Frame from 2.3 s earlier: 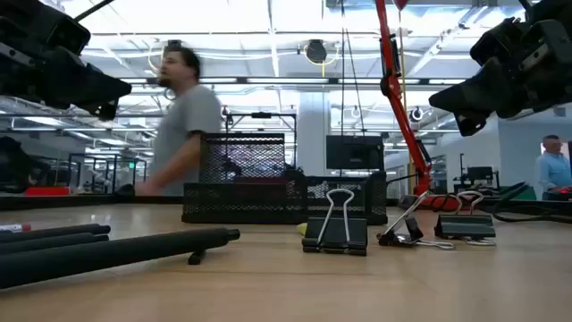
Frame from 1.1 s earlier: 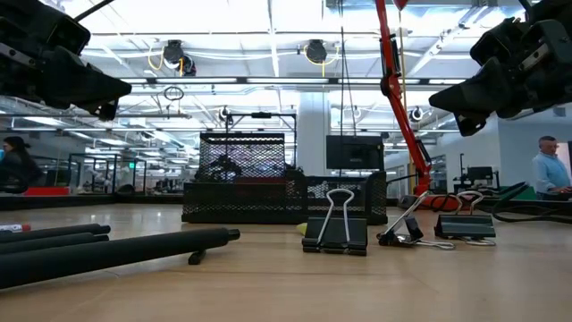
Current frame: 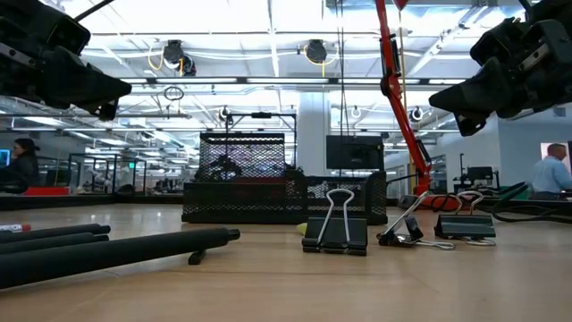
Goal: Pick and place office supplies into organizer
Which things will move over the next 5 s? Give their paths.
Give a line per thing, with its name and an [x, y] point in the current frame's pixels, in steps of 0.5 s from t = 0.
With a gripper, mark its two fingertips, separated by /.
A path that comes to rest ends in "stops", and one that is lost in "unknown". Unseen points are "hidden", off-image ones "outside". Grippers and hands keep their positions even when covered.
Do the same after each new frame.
robot's left gripper: [130, 89]/[128, 87] [130, 89]/[128, 87] [130, 89]/[128, 87] [130, 89]/[128, 87] [130, 89]/[128, 87] [130, 89]/[128, 87] [130, 89]/[128, 87] [130, 89]/[128, 87] [130, 89]/[128, 87] [133, 73]/[131, 71] [133, 11]/[131, 9]
robot's right gripper: [429, 102]/[429, 103] [429, 103]/[429, 103] [429, 102]/[429, 103] [429, 102]/[429, 102] [429, 103]/[429, 103] [429, 103]/[429, 103] [429, 102]/[429, 102] [429, 102]/[429, 102] [429, 102]/[429, 102] [428, 95]/[428, 95] [423, 49]/[423, 50]

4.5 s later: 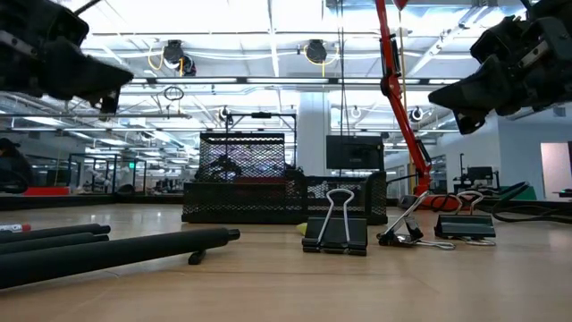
black binder clip: [466, 224] [466, 224] [466, 224] [466, 224] [466, 224] [466, 224] [466, 224] [466, 224] [463, 223] [459, 223] [441, 160]
robot's left gripper: [133, 73]/[131, 71] [133, 11]/[131, 9] [138, 20]/[136, 18] [149, 35]/[149, 34] stops
robot's right gripper: [428, 95]/[428, 95] [423, 49]/[423, 50] [421, 62]/[416, 69] [391, 31]/[380, 39] [431, 50]/[413, 58] [418, 106]/[398, 108] [481, 128]/[441, 133] [469, 180]/[435, 170] [455, 203]/[429, 190] [446, 203]/[440, 199] [437, 168]/[437, 168]

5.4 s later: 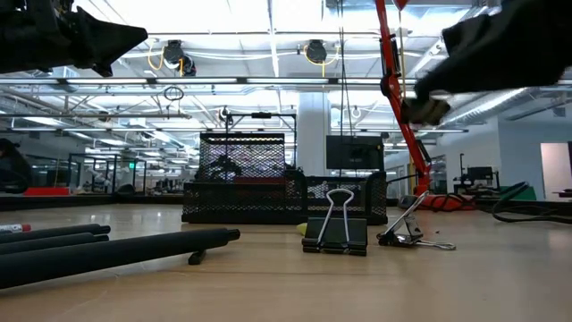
black binder clip: [425, 109] [349, 56] [295, 35] [246, 70] [240, 148] [251, 178] [250, 192] [246, 202] [244, 208] stops
robot's right gripper: [406, 83]/[406, 83] [343, 36]/[343, 36] [295, 20]/[295, 20] [248, 62]/[248, 62] [240, 132]/[240, 132] [250, 157]/[250, 157] [254, 163]/[254, 163] [255, 164]/[255, 163] [250, 150]/[252, 149] [283, 50]/[281, 53] [382, 138]/[369, 134]

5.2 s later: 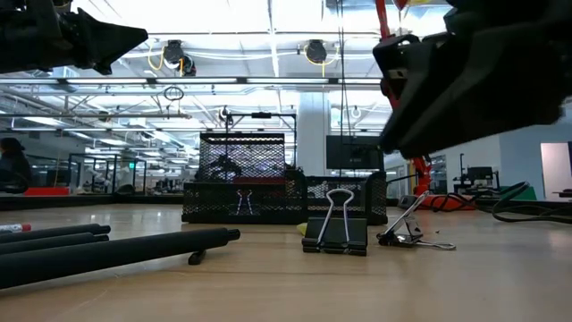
black binder clip: [406, 230] [406, 230] [406, 230] [406, 230] [403, 226] [388, 203] [305, 88] [263, 116] [256, 153] [258, 187] [258, 201]
robot's left gripper: [149, 34]/[149, 33] [150, 37]/[149, 36] [150, 37]/[149, 36] [150, 37]/[149, 36] [150, 37]/[149, 36] [150, 37]/[149, 36] [150, 37]/[149, 36] [152, 46]/[152, 45] [152, 45]/[152, 44] [152, 42]/[151, 41] [152, 41]/[151, 40]
robot's right gripper: [389, 136]/[375, 133] [421, 156]/[392, 150] [416, 181]/[391, 170] [408, 202]/[382, 187] [394, 196]/[380, 188] [369, 170]/[368, 169] [284, 53]/[284, 53] [254, 97]/[254, 97] [244, 144]/[244, 143] [256, 164]/[256, 164] [256, 165]/[257, 164]

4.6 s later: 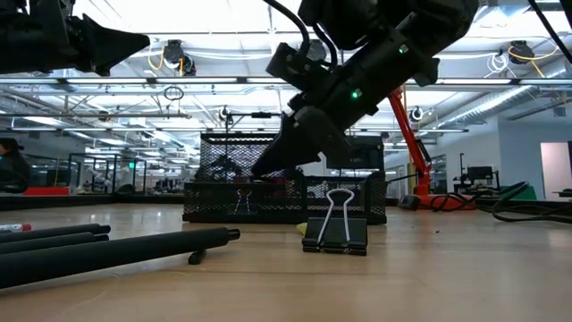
black binder clip: [260, 190] [257, 205] stops
robot's right gripper: [256, 164]/[256, 164] [256, 166]/[257, 164] [250, 93]/[251, 92] [310, 79]/[303, 84] [321, 108]/[312, 119] [348, 119]/[336, 135] [338, 130]/[325, 155] [333, 169]/[320, 184] [329, 158]/[315, 174] [322, 201]/[312, 206] [310, 201]/[300, 207]

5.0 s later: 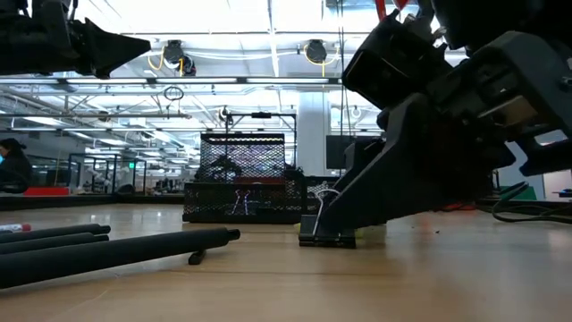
black binder clip: [327, 225] [327, 225] [320, 222] [296, 103] [269, 109] [241, 147] [239, 165] [245, 179] [250, 192] stops
robot's right gripper: [310, 201]/[300, 207] [306, 197]/[299, 201] [296, 186]/[296, 186] [283, 62]/[283, 62] [233, 64]/[233, 64] [230, 136]/[230, 136] [238, 149]/[238, 149] [243, 159]/[243, 158] [242, 161]/[244, 159] [240, 113]/[241, 112] [264, 73]/[264, 73]

